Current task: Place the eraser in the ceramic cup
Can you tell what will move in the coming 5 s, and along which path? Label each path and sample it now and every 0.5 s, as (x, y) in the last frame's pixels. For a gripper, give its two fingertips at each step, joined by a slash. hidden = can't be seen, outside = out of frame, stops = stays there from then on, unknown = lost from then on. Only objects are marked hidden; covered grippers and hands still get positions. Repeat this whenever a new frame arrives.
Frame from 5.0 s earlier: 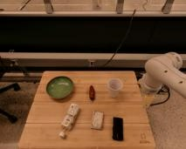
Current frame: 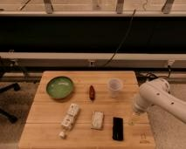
robot's right gripper: (130, 124)/(129, 104) (128, 126)/(127, 106) (126, 127)/(126, 107) (125, 129)/(125, 109) (127, 129)/(122, 108) (128, 133)/(117, 112) (127, 135)/(113, 117) (126, 136)/(110, 119) (125, 137)/(109, 122) (122, 135)/(112, 126) (119, 128)/(118, 127)

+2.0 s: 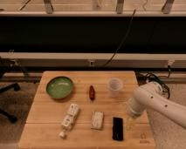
black eraser: (118, 129) (118, 129) (118, 129) (117, 129) (117, 129) (117, 129) (117, 129) (117, 123) (117, 117) (117, 112) (117, 106)
robot's right gripper: (127, 129)/(122, 108) (128, 133)/(117, 112) (127, 135)/(113, 117) (126, 136)/(110, 119) (125, 137)/(109, 122) (122, 135)/(112, 126) (119, 128)/(118, 127) (121, 128)/(115, 123) (120, 124)/(119, 122) (123, 115)/(122, 114) (124, 111)/(121, 109)

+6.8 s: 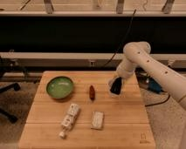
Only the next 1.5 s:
black eraser: (116, 86) (115, 84) (113, 81) (113, 81)
robot's right gripper: (116, 87)/(115, 86) (113, 83)/(111, 82) (118, 86)/(107, 79) (122, 87)/(106, 76)

